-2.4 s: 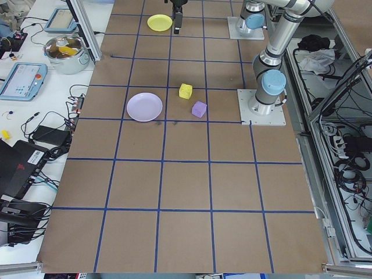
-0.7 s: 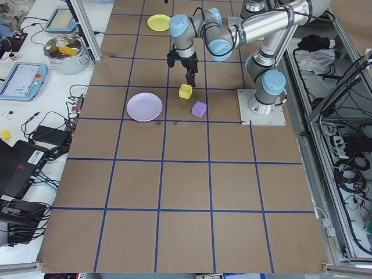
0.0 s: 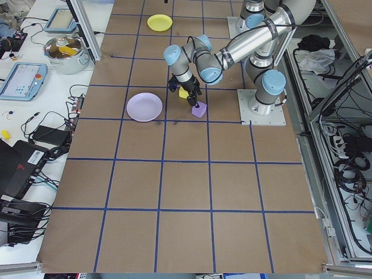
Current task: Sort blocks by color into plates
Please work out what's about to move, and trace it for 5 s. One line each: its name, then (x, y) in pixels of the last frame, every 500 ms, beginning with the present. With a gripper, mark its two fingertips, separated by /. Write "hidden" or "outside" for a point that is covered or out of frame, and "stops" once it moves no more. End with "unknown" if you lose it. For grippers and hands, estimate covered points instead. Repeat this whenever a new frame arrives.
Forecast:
purple block: (199, 109) (199, 109) (199, 109) (199, 109) (199, 109) (198, 108) (197, 107) (187, 105) (169, 102) (157, 102) (151, 104)
robot's left gripper: (197, 107)/(200, 95) (198, 112)/(201, 100) (199, 111)/(202, 99) (197, 113)/(200, 101) (199, 114)/(202, 102) (202, 110)/(202, 110) (202, 110)/(202, 110) (191, 103)/(191, 103) (172, 101)/(172, 101) (156, 103)/(156, 103) (152, 108)/(152, 101)

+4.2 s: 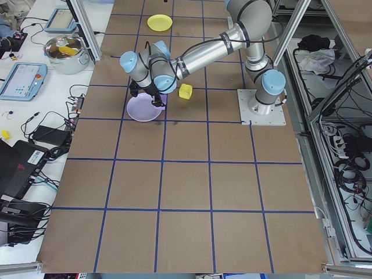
purple block: (161, 101) (155, 103) (148, 105) (147, 106) stops
yellow block: (185, 91) (185, 91) (185, 91) (185, 91) (185, 91) (185, 91) (185, 91) (185, 91) (185, 91) (186, 75) (186, 59)
robot's left gripper: (164, 102)/(164, 102) (153, 104)/(153, 104) (150, 111)/(151, 99) (149, 110)/(150, 98) (151, 92)/(153, 79) (172, 83)/(177, 72) (182, 90)/(188, 80) (183, 94)/(188, 84) (187, 93)/(187, 92) (188, 89)/(188, 89) (187, 63)/(187, 63)

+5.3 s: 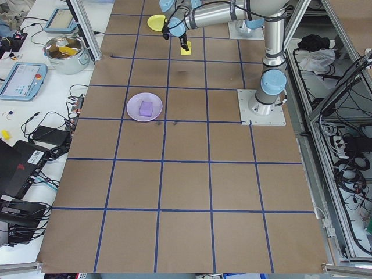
robot's left gripper: (187, 48)/(187, 48) (188, 42)/(188, 42) (186, 44)/(186, 44) (188, 53)/(188, 47) (187, 52)/(187, 44) (183, 51)/(184, 42) (174, 56)/(174, 46) (167, 48)/(167, 38) (166, 33)/(166, 22) (168, 25)/(169, 14) (170, 22)/(171, 11)
robot's right gripper: (167, 1)/outside (167, 1)/outside (167, 0)/outside (166, 0)/outside outside outside (165, 0)/outside (172, 13)/(172, 5) (179, 31)/(179, 24) (179, 46)/(180, 38) (180, 50)/(181, 42)

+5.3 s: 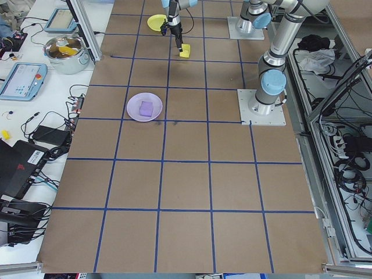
yellow block: (185, 51) (183, 49) (181, 47) (173, 35) (165, 20) (158, 11) (157, 17) (156, 23) stops
robot's right gripper: (181, 52)/(182, 45) (184, 51)/(184, 51) (182, 49)/(182, 49) (167, 33)/(167, 33) (157, 14)/(157, 14) (157, 9)/(157, 9) (157, 16)/(157, 9) (155, 16)/(156, 8) (156, 5)/outside outside outside

